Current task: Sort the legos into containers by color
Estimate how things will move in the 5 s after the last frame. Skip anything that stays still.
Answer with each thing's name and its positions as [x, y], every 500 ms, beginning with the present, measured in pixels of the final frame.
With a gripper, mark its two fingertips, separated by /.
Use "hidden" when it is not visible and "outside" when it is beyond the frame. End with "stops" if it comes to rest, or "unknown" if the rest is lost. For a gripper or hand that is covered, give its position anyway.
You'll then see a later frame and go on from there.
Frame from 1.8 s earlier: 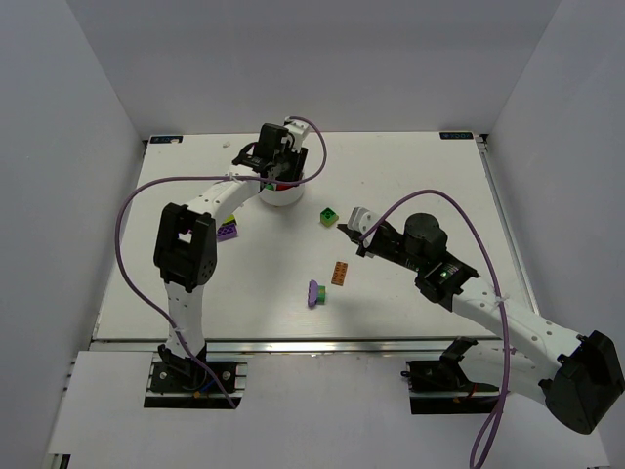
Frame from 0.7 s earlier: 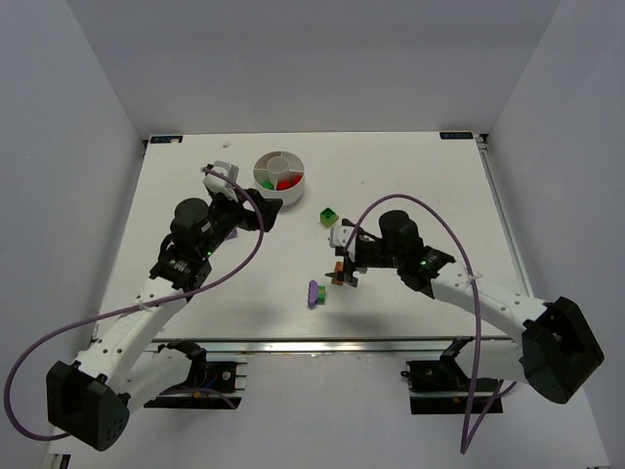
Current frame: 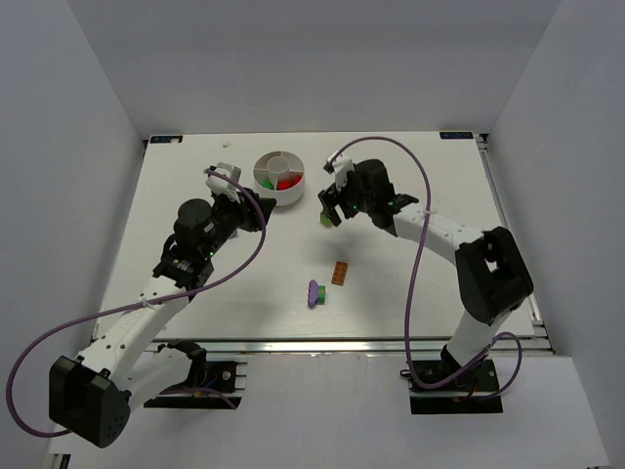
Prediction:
dark green square brick: [329, 215] [329, 215] hidden hidden hidden [338, 213] [347, 231] [345, 240] [337, 243] [333, 244] [331, 245]
lime green brick: [329, 220] [329, 220] [329, 220] [329, 220] [330, 216] [334, 215] [340, 230] [337, 237] [330, 240] [325, 241] [322, 241]
robot's left gripper: [259, 194]/[275, 199] [255, 193]/[274, 198] [255, 193]/[274, 198] [255, 193]/[275, 198] [260, 194]/[281, 202] [275, 199]/[294, 210] [294, 206]/[307, 220] [310, 216]/[316, 228] [320, 226]/[319, 235] [324, 234]/[321, 243] [324, 236]/[322, 242]
robot's right gripper: [323, 213]/[343, 195] [318, 213]/[334, 199] [320, 217]/[333, 206] [321, 220]/[332, 210] [323, 219]/[330, 213] [338, 212]/[342, 202] [345, 245]/[345, 232] [344, 245]/[346, 230] [330, 252]/[331, 237] stops

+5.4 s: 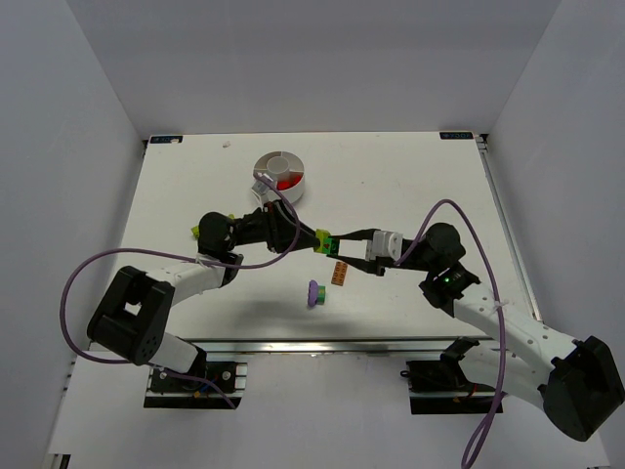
dark green square brick: [332, 245] [332, 245] [332, 245] [335, 246] [338, 247] [344, 237] [357, 220] stops
lime green brick: [323, 241] [323, 241] [323, 239] [322, 237] [322, 234] [321, 224] [312, 152] hidden hidden hidden hidden
robot's left gripper: [323, 238]/[321, 241] [322, 238]/[321, 241] [329, 246]/[326, 246] [330, 250]/[327, 249] [329, 249]/[326, 247] [325, 233]/[323, 233] [309, 162]/[318, 161] [281, 164]/[292, 167] [295, 142]/[305, 147] [293, 151]/[303, 157] [289, 153]/[298, 160]
robot's right gripper: [325, 252]/[327, 237] [326, 251]/[327, 236] [326, 251]/[328, 236] [327, 252]/[329, 237] [332, 253]/[335, 238] [339, 241]/[344, 227] [352, 225]/[359, 211] stops

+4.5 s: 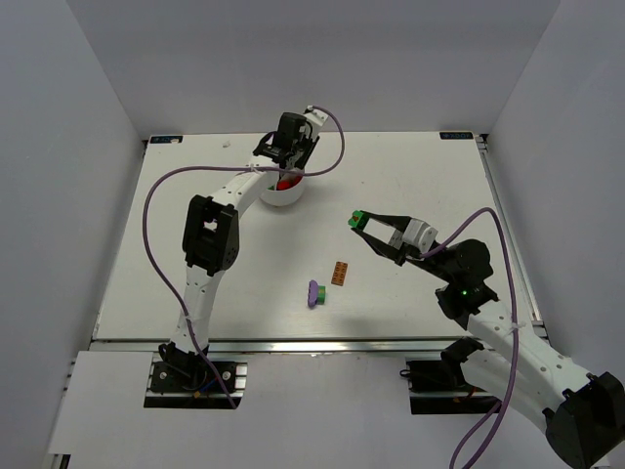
dark green square brick: [357, 220] [359, 218] [360, 217] [361, 217] [362, 216] [363, 216] [363, 216] [364, 215] [364, 215] [349, 214] [328, 211]
robot's left gripper: [293, 151]/[303, 157] [289, 153]/[298, 160] [287, 154]/[297, 161] [287, 154]/[296, 161] [286, 155]/[295, 161] [283, 155]/[291, 162] [281, 155]/[290, 163] [278, 154]/[290, 163] [284, 141]/[293, 147] [287, 142]/[307, 148] [275, 190]/[294, 196]
robot's right gripper: [352, 224]/[360, 211] [354, 223]/[361, 209] [355, 222]/[362, 209] [356, 221]/[363, 208] [357, 220]/[364, 207] [357, 220]/[365, 207] [357, 220]/[365, 207] [359, 219]/[367, 206] [359, 219]/[367, 206] [348, 225]/[353, 212] [332, 221]/[337, 209]

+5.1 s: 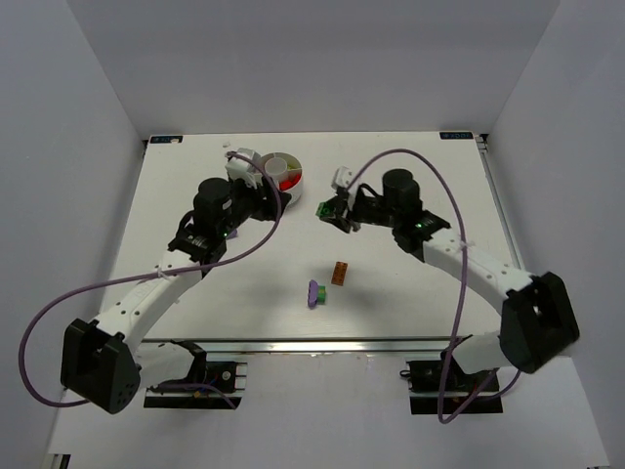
robot's left gripper: [269, 188]/[289, 193] [209, 173]/[236, 172] [203, 175]/[230, 173] [203, 175]/[230, 173] [203, 175]/[230, 173] [204, 175]/[230, 173] [205, 175]/[231, 173] [205, 175]/[231, 173] [205, 175]/[231, 174] [205, 175]/[232, 174] [221, 175]/[221, 175]
robot's right gripper: [320, 216]/[324, 205] [258, 189]/[263, 179] [263, 195]/[269, 186] [264, 190]/[270, 180] [265, 189]/[271, 180] [265, 189]/[271, 180] [265, 189]/[271, 180] [264, 188]/[270, 178] [264, 184]/[270, 175] [267, 186]/[276, 171] [276, 198]/[276, 198]

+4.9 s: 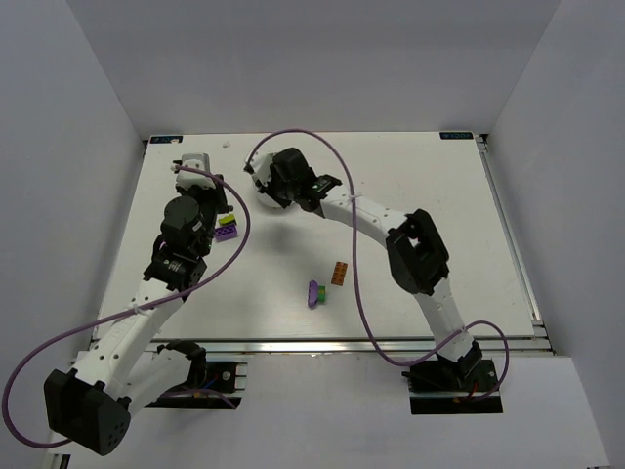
purple rounded brick: [312, 294] [312, 294] [312, 294] [312, 294] [312, 294] [312, 291] [312, 292] [310, 294] [310, 295] [310, 283] [316, 258]
green small brick: [321, 294] [321, 294] [321, 294] [321, 294] hidden hidden hidden hidden hidden hidden [325, 260]
robot's left gripper: [220, 174]/[220, 174] [231, 194]/[252, 194] [258, 214]/[279, 217] [255, 201]/[276, 206] [254, 198]/[275, 203] [257, 198]/[278, 203] [262, 202]/[282, 207] [263, 203]/[283, 208] [268, 203]/[287, 208] [283, 212]/[298, 217] [305, 231]/[316, 236]
robot's right gripper: [273, 193]/[275, 190] [318, 246]/[325, 216] [339, 300]/[338, 269] [322, 295]/[322, 266] [317, 299]/[318, 275] [318, 296]/[319, 282] [316, 301]/[314, 280] [317, 303]/[314, 285] [317, 301]/[316, 290] [317, 286]/[316, 273] [322, 264]/[324, 252]

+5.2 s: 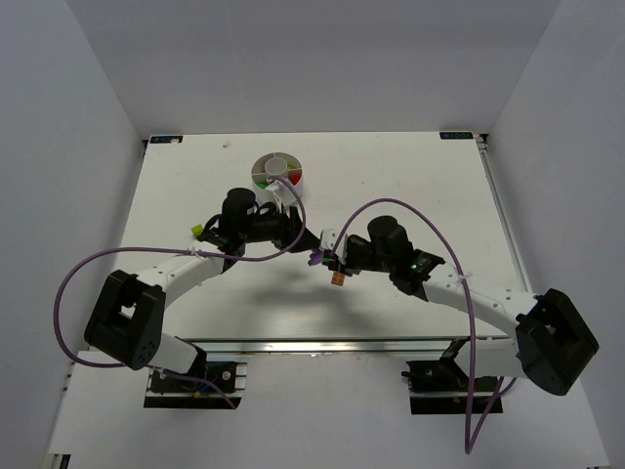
purple rounded brick: [316, 254] [318, 252] [319, 249] [313, 240] [289, 195] [270, 154] [273, 151] [276, 153] stops
green small brick: [326, 258] [328, 256] [329, 253] [329, 248] stops
robot's left gripper: [311, 237]/[322, 242] [315, 243]/[325, 249] [320, 245]/[325, 248] [316, 237]/[320, 240] [291, 208]/[297, 209] [263, 150]/[273, 150] [267, 149]/[277, 150] [270, 153]/[280, 154] stops
robot's right gripper: [322, 262]/[324, 249] [324, 260]/[327, 247] [324, 259]/[327, 246] [324, 253]/[327, 240] [330, 251]/[333, 238] stops

